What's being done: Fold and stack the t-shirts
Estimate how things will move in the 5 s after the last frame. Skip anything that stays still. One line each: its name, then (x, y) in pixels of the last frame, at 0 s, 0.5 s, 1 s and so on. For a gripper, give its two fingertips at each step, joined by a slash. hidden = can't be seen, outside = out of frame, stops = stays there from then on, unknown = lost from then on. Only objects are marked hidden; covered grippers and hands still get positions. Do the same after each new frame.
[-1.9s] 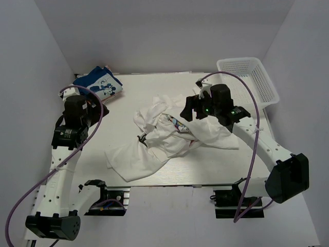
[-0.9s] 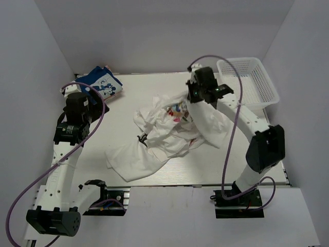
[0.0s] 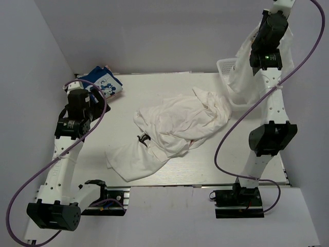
white t-shirt with colourful print: (257, 64) (249, 76) (244, 84) stops
white t-shirt with red print: (184, 121) (184, 121) (184, 121) (182, 111) (180, 77) (217, 61) (240, 76) (252, 85) stops
robot's left gripper: (90, 114)/(106, 104) (92, 116)/(108, 106) (94, 124)/(110, 115) (95, 128)/(112, 119) (97, 127)/(113, 119) (97, 126)/(113, 117) (98, 126)/(114, 116) (103, 134)/(119, 125) (110, 161)/(124, 149) (116, 171)/(128, 159) (124, 166)/(124, 166)
robot's right gripper: (278, 16)/(278, 16) (233, 62)/(250, 62) (161, 113)/(173, 105) (170, 125)/(170, 125) (201, 43)/(201, 43) outside (271, 35)/(271, 35) (254, 73)/(254, 73) (219, 68)/(237, 68) (148, 100)/(159, 91) (147, 115)/(152, 112)

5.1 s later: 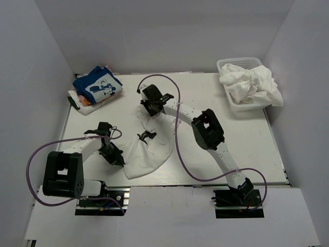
white t-shirt with dark print: (148, 142) (148, 115) (162, 91) (174, 111) (174, 135) (174, 136) (174, 136) (174, 136) (174, 136) (172, 135) (165, 128)
robot's left gripper: (124, 164)/(124, 164) (115, 117)/(115, 117) (81, 81)/(81, 81) (97, 91)/(97, 91) (102, 135)/(115, 123) (124, 150)/(138, 142) (139, 170)/(153, 166) (147, 166)/(153, 164) (153, 156)/(153, 156) (156, 109)/(156, 109) (116, 84)/(116, 84)
robot's right gripper: (149, 113)/(151, 112) (172, 75)/(172, 75) (243, 51)/(243, 51) (250, 49)/(250, 49) (186, 103)/(201, 100) (191, 127)/(206, 128) (197, 149)/(212, 151) (199, 150)/(214, 153) (200, 150)/(216, 153) (200, 149)/(216, 151) (199, 149)/(215, 150)

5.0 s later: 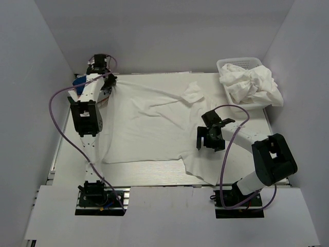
white t-shirt with dark print: (164, 128) (163, 127) (164, 127) (164, 128) (165, 137) (166, 138) (166, 137) (167, 135) (167, 132) (168, 129) (168, 127)
robot's left gripper: (116, 84)/(116, 84) (118, 82)/(129, 72) (122, 100)/(135, 92) (125, 139)/(138, 131) (122, 156)/(136, 147) (120, 123)/(134, 114) (114, 128)/(129, 119) (111, 126)/(126, 118) (114, 124)/(129, 117) (120, 112)/(134, 106) (122, 103)/(134, 96)
robot's right gripper: (199, 149)/(215, 150) (201, 148)/(216, 149) (196, 136)/(212, 137) (192, 134)/(207, 135) (202, 153)/(217, 155) (191, 115)/(205, 119) (193, 107)/(204, 111) (194, 88)/(194, 88) (182, 80)/(195, 79) (196, 107)/(210, 108) (201, 116)/(216, 117)

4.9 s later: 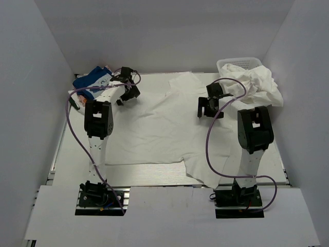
white t-shirt with dark print: (168, 128) (171, 120) (171, 119) (171, 119) (171, 119) (171, 119) (170, 125) (169, 129) (170, 119) (170, 115) (170, 113)
robot's left gripper: (122, 104)/(135, 98) (120, 101)/(132, 93) (115, 103)/(129, 94) (106, 167)/(118, 154) (109, 164)/(116, 153) (111, 155)/(111, 155) (110, 159)/(110, 159) (110, 160)/(110, 160) (108, 131)/(108, 131) (107, 122)/(115, 110) (103, 116)/(114, 103)
robot's right gripper: (200, 117)/(215, 118) (204, 106)/(218, 107) (198, 100)/(214, 98) (200, 145)/(216, 143) (198, 164)/(214, 162) (199, 171)/(215, 170) (207, 176)/(207, 176) (207, 172)/(207, 172) (208, 131)/(208, 131) (202, 104)/(213, 104) (193, 117)/(208, 118)

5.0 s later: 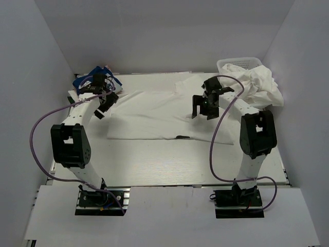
white t-shirt with dark print: (170, 113) (170, 113) (170, 113) (172, 120) (174, 139) (174, 140) (174, 140) (174, 140) (174, 140) (175, 142) (175, 150)
robot's left gripper: (104, 116)/(114, 103) (106, 123)/(118, 112) (111, 119)/(123, 109) (117, 135)/(129, 125) (109, 151)/(122, 139) (107, 116)/(119, 107) (108, 115)/(119, 108) (112, 116)/(112, 116) (112, 118)/(112, 118) (109, 117)/(109, 117) (107, 130)/(107, 130)
robot's right gripper: (193, 117)/(207, 118) (176, 99)/(188, 101) (188, 109)/(201, 113) (198, 133)/(212, 137) (201, 147)/(216, 151) (202, 102)/(216, 107) (200, 91)/(215, 93) (198, 97)/(212, 97) (201, 100)/(201, 100) (216, 102)/(216, 102) (227, 132)/(227, 132)

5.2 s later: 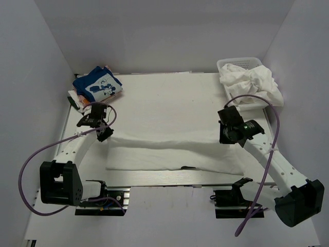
white t-shirt with dark print: (175, 152) (175, 152) (173, 148) (169, 140) (158, 125) (159, 125) (169, 128) (176, 130) stops
robot's left gripper: (106, 138)/(109, 135) (99, 143)/(112, 131) (115, 152)/(128, 142) (117, 167)/(129, 156) (129, 153)/(145, 144) (135, 157)/(151, 157) (154, 170)/(170, 171) (179, 169)/(196, 172) (147, 176)/(164, 177) (156, 188)/(170, 187) (160, 189)/(166, 189)
robot's right gripper: (224, 140)/(225, 140) (209, 149)/(226, 151) (200, 143)/(216, 146) (185, 116)/(199, 118) (172, 95)/(185, 94) (175, 103)/(188, 102) (170, 96)/(182, 96) (174, 88)/(186, 86) (194, 108)/(209, 108) (196, 172)/(210, 174) (195, 183)/(205, 185)

